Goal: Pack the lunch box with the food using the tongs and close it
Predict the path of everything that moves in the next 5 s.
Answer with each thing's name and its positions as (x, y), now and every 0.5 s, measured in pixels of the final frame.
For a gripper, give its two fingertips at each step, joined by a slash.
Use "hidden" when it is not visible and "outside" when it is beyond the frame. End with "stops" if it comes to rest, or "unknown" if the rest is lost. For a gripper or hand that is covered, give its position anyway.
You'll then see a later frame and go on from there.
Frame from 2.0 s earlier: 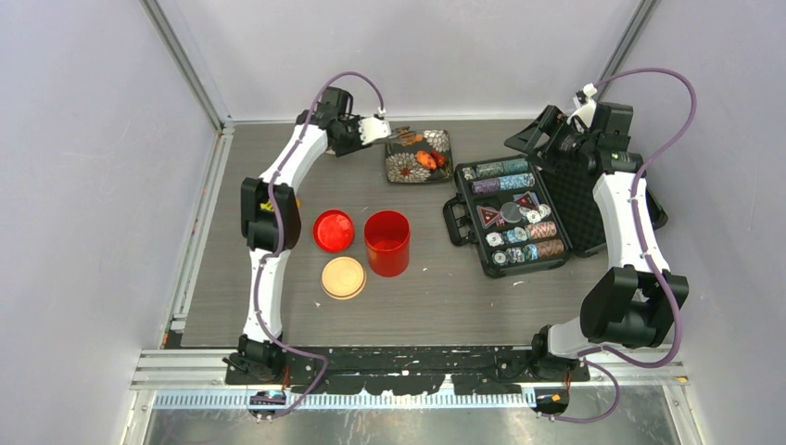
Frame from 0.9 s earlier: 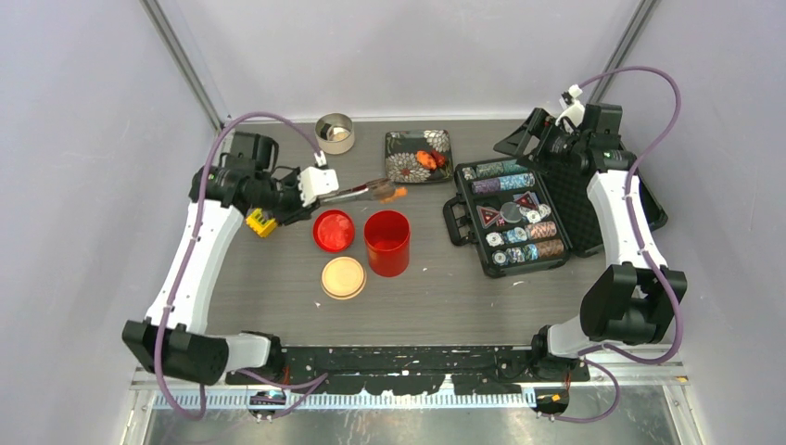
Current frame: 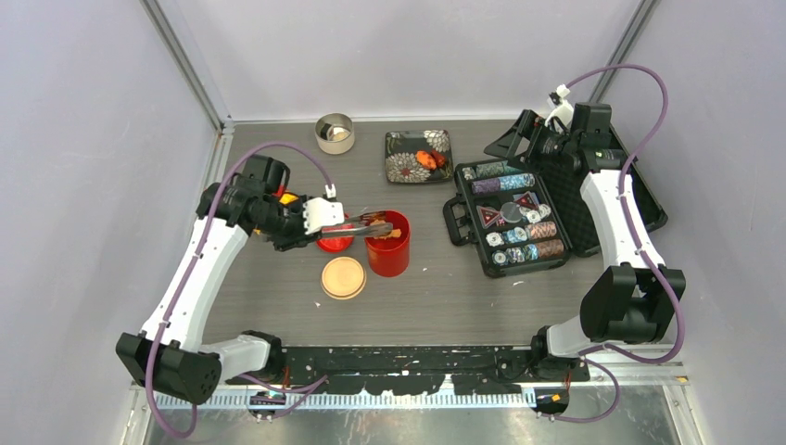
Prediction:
metal tongs: (351, 227) (362, 190) (372, 152) (381, 144) (392, 152) (400, 156) (405, 158) stops
robot's left gripper: (305, 230)/(307, 244) (308, 219)/(311, 237) (328, 159)/(333, 176) (348, 140)/(351, 156) (359, 151)/(361, 168) (370, 155)/(370, 171) (368, 165)/(367, 177) (362, 162)/(362, 173) (365, 159)/(364, 169) (358, 157)/(357, 169) (361, 152)/(359, 164)
robot's right gripper: (487, 150)/(508, 162) (487, 151)/(508, 163) (488, 152)/(510, 164) (493, 153)/(515, 165) (499, 154)/(521, 168) stops

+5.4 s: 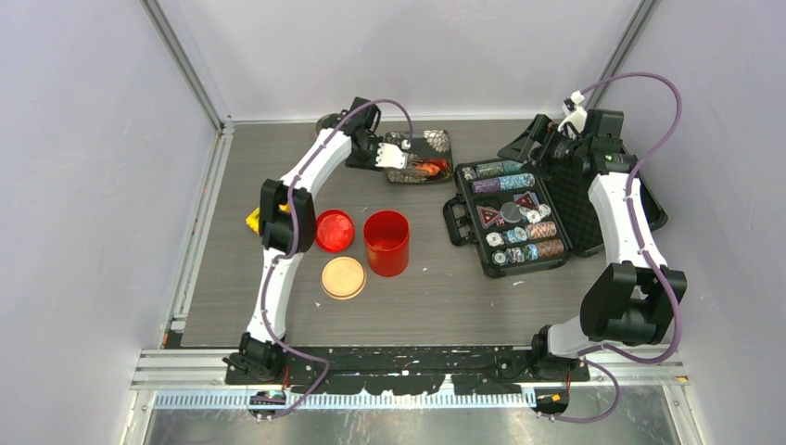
metal tongs: (403, 163) (396, 160) (394, 153) (410, 127) (432, 102) (455, 104) (451, 111) (443, 117) (441, 119) (442, 117) (449, 108)
robot's left gripper: (362, 155)/(360, 166) (360, 156)/(358, 165) (350, 154)/(351, 162) (355, 144)/(357, 150) (400, 122)/(404, 128) (424, 125)/(428, 131) (425, 127)/(434, 139) (426, 135)/(438, 146) (434, 142)/(443, 147) (416, 130)/(423, 133) (412, 124)/(417, 130)
robot's right gripper: (501, 153)/(522, 167) (502, 154)/(523, 167) (502, 152)/(523, 165) (488, 141)/(507, 156) (447, 107)/(464, 129) (447, 94)/(458, 119) (449, 93)/(452, 106) (448, 94)/(451, 106) (449, 94)/(451, 103) (458, 94)/(464, 115) (449, 96)/(457, 122)

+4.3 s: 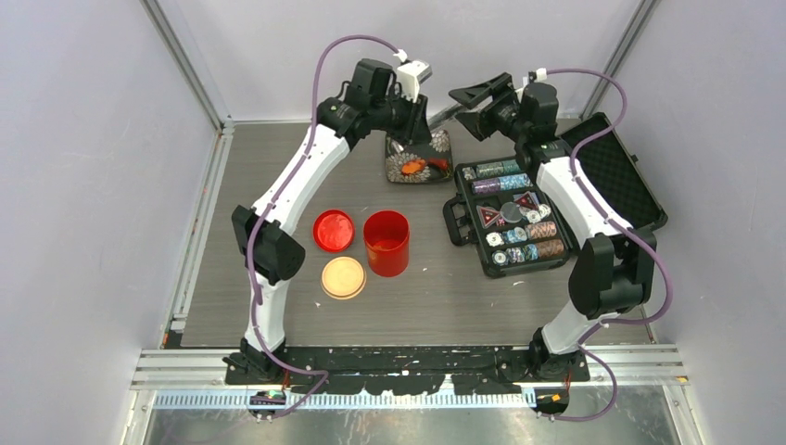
metal tongs: (440, 119) (446, 111) (456, 108) (467, 108) (468, 107) (465, 108) (462, 106) (460, 104) (450, 104) (406, 115) (381, 142)
robot's left gripper: (423, 133)/(430, 137) (404, 122)/(410, 127) (429, 127)/(433, 134) (429, 117)/(434, 124) (434, 122)/(441, 133) (410, 97)/(434, 116) (426, 135)/(445, 145) (429, 140)/(442, 148) (428, 138)/(436, 143) (381, 140)/(389, 145) (350, 171)/(359, 179)
robot's right gripper: (453, 93)/(458, 114) (456, 95)/(462, 120) (444, 100)/(449, 120) (441, 101)/(448, 128) (442, 104)/(444, 113) (447, 98)/(449, 107) (443, 95)/(444, 103) (434, 102)/(435, 109) (432, 101)/(436, 116) (464, 97)/(472, 122) (490, 103)/(499, 127)

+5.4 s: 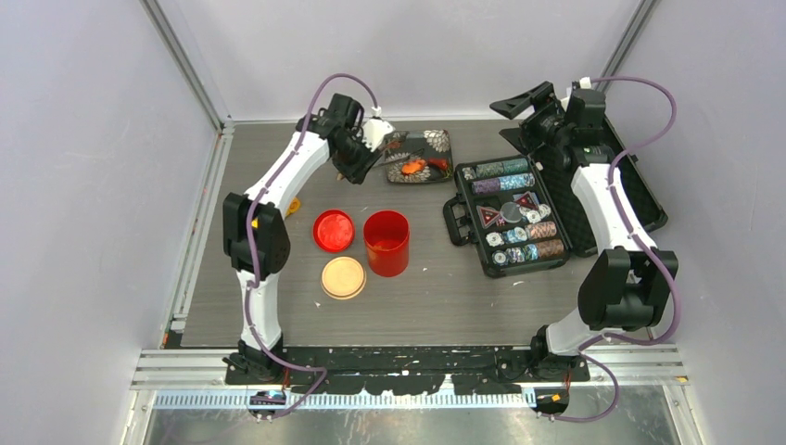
metal tongs: (379, 156) (386, 168) (387, 166) (385, 159) (381, 142) (367, 167) (356, 215) (350, 234) (357, 216) (384, 155) (403, 150)
orange chicken wing: (413, 167) (414, 166) (413, 162) (410, 154) (409, 132) (396, 153) (385, 202) (384, 238) stops
robot's left gripper: (354, 172)/(362, 182) (357, 181)/(365, 191) (359, 177)/(364, 185) (359, 173)/(364, 180) (350, 159)/(356, 167) (325, 189)/(331, 198) (304, 238)/(310, 248) (299, 245)/(306, 259) (305, 230)/(312, 246) (342, 168)/(348, 182) (361, 157)/(364, 170)
robot's right gripper: (493, 106)/(502, 131) (496, 107)/(504, 131) (497, 107)/(506, 132) (498, 107)/(506, 132) (497, 110)/(506, 134) (496, 116)/(508, 138) (495, 122)/(509, 142) (494, 128)/(509, 147) (494, 128)/(509, 147) (497, 128)/(511, 147) (508, 130)/(522, 149)

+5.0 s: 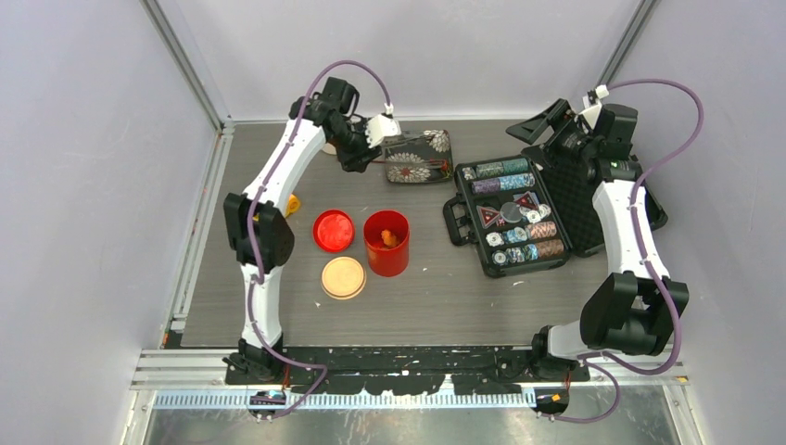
metal tongs: (403, 150) (405, 150) (408, 154) (411, 154) (408, 155) (387, 141) (367, 158) (355, 219) (350, 236) (351, 227) (363, 165)
dark red sausage piece: (438, 163) (438, 163) (438, 162) (438, 160) (437, 157) (426, 134) (407, 143) (396, 207) (390, 227) (395, 237) (395, 237)
robot's left gripper: (361, 156)/(364, 170) (370, 154)/(372, 166) (373, 159)/(375, 170) (376, 160)/(377, 169) (372, 160)/(373, 167) (357, 149)/(360, 156) (326, 174)/(330, 182) (303, 237)/(307, 246) (300, 251)/(303, 260) (301, 246)/(306, 259) (322, 185)/(328, 194)
robot's right gripper: (508, 130)/(522, 149) (509, 131)/(522, 150) (511, 132)/(525, 152) (514, 133)/(527, 154) (514, 133)/(526, 153) (513, 134)/(525, 154) (501, 139)/(514, 158) (482, 153)/(498, 168) stops

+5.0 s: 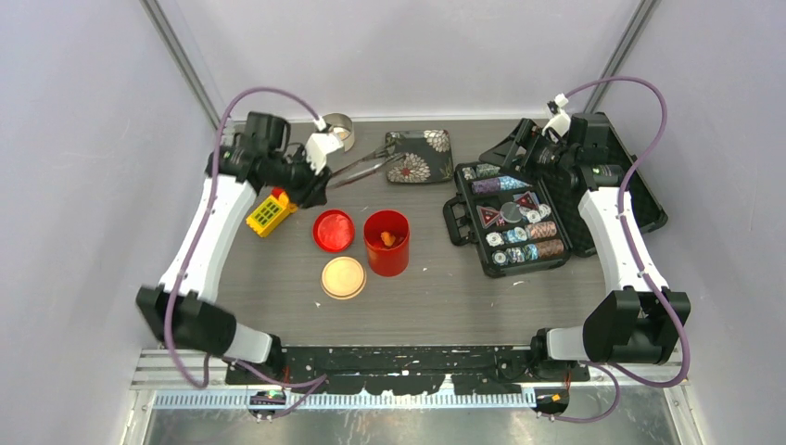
metal tongs: (362, 167) (375, 142) (386, 143) (393, 149) (395, 155) stops
robot's left gripper: (319, 191)/(326, 201) (341, 151)/(346, 160) (355, 157)/(358, 167) (366, 159)/(369, 171) (372, 157)/(375, 173) (373, 154)/(378, 180) (355, 133)/(363, 164) (310, 182)/(321, 204) (317, 200)/(326, 215) (328, 211)/(332, 218) (327, 213)/(328, 214)
robot's right gripper: (482, 157)/(500, 169) (482, 158)/(501, 167) (481, 156)/(501, 165) (483, 158)/(503, 167) (484, 160)/(504, 168) (484, 159)/(505, 167) (484, 159)/(504, 167) (473, 157)/(493, 164) (457, 157)/(477, 161) (458, 155)/(479, 160) (457, 146)/(476, 153)

